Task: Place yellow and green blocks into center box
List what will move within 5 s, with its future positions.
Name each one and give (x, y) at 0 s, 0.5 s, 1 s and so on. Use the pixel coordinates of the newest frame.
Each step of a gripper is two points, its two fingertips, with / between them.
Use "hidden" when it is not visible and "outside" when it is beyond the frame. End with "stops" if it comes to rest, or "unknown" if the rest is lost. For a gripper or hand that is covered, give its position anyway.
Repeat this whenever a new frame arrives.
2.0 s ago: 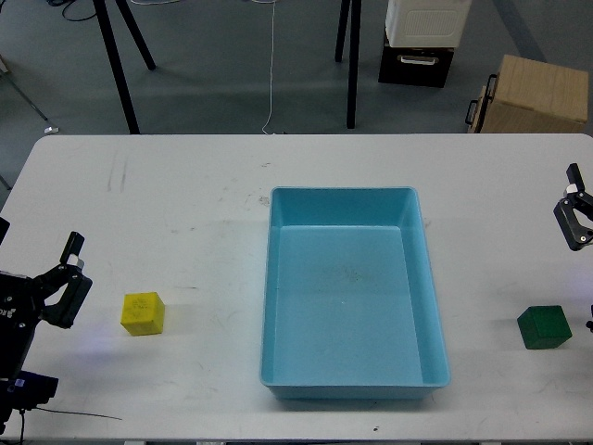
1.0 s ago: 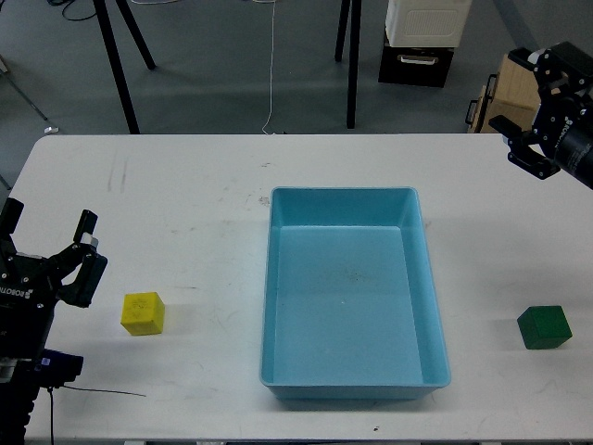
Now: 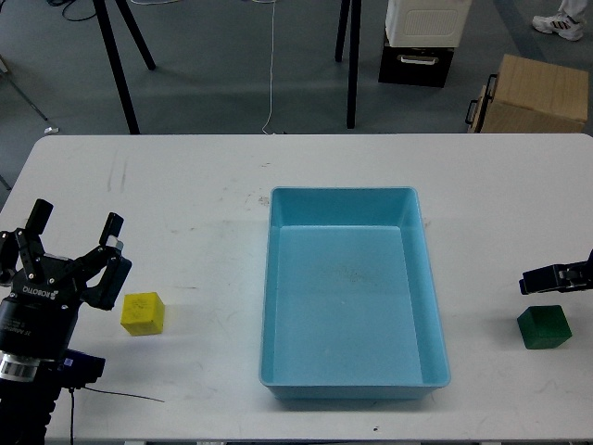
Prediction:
green block: (544, 327) (544, 327) (544, 327) (542, 319) (428, 293) (330, 273) (311, 293) (302, 301) stops
robot's left gripper: (53, 202)/(119, 218) (55, 206)/(120, 220) (63, 207)/(127, 221) (65, 209)/(128, 224) (66, 208)/(129, 222) (65, 207)/(129, 221) (64, 206)/(128, 221) (65, 203)/(128, 218) (64, 194)/(128, 209) (27, 182)/(95, 192) outside/(41, 166)
robot's right gripper: (523, 285)/(577, 283) (519, 308)/(572, 305) (523, 316)/(574, 314) (541, 319)/(541, 319) (405, 206)/(405, 206) (305, 262)/(352, 266) (335, 207)/(382, 224) (408, 5)/(406, 74) outside/(549, 60) outside/(587, 196) outside/(588, 205)

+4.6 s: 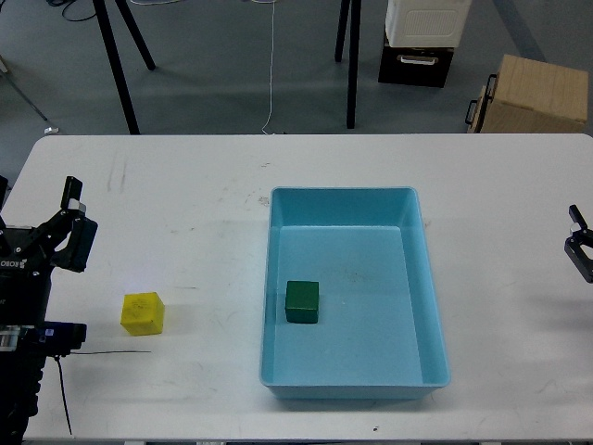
yellow block: (143, 313) (143, 313) (143, 313) (143, 313) (143, 313) (143, 313) (143, 313) (143, 313) (143, 313) (193, 272) (244, 229)
robot's left gripper: (8, 176)/(78, 181) outside/(16, 141) (17, 56)/(84, 135) (202, 210)/(175, 259) (155, 294)/(100, 302) (144, 303)/(88, 306) (149, 307)/(93, 308) (159, 302)/(104, 301) (162, 316)/(115, 316) (160, 315)/(151, 314) (176, 226)/(176, 226)
robot's right gripper: outside/(577, 206) outside/(591, 202) outside/(572, 197) outside/(566, 195) outside/(563, 198) outside/(563, 198) outside/(564, 198) outside/(565, 199) outside/(563, 201) outside/(563, 202) outside/(568, 202)

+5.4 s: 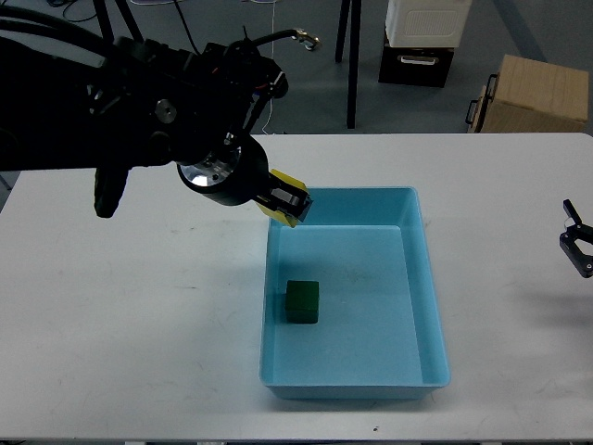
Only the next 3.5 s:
yellow block: (283, 197) (334, 268) (361, 328) (372, 352) stops
robot's left gripper: (285, 204)/(285, 204) (362, 299)/(329, 272) (384, 306)/(334, 268) (449, 114)/(384, 135) outside outside/(107, 10) outside/(66, 159) outside/(79, 180)
robot's right gripper: outside/(571, 201) outside/(584, 193) outside/(578, 197) outside/(588, 177) outside/(560, 151) outside/(547, 189) outside/(543, 214) outside/(536, 212)

